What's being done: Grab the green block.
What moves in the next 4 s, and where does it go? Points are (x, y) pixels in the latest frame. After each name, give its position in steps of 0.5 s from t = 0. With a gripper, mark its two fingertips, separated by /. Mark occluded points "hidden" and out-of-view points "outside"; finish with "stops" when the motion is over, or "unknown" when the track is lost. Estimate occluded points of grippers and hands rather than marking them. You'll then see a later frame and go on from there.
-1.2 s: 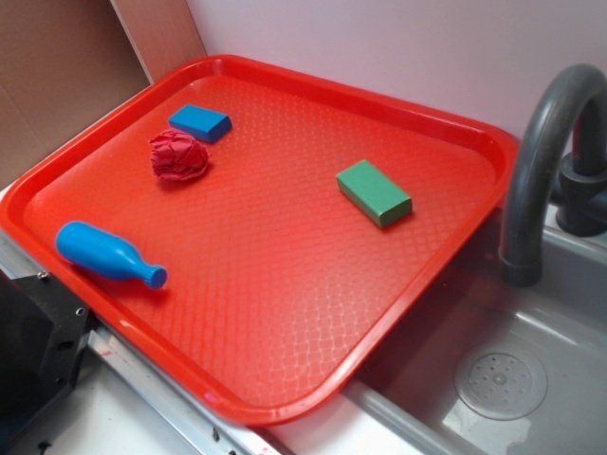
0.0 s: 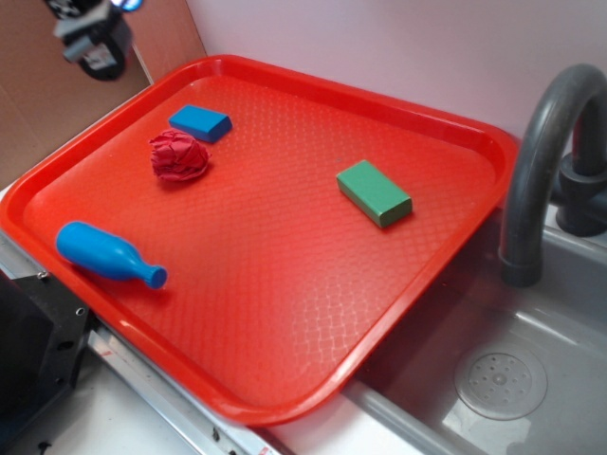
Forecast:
green block: (374, 193) (374, 193) (374, 193) (374, 193) (374, 193) (354, 174) (335, 155) (311, 126) (286, 84)
robot's right gripper: (147, 15)/(137, 64) (277, 53)/(228, 102) (369, 98)/(311, 145) (399, 124)/(344, 171) (390, 167)/(336, 209) (396, 178)/(345, 219) (390, 187)/(351, 219) (305, 114)/(286, 157) (208, 42)/(218, 72)

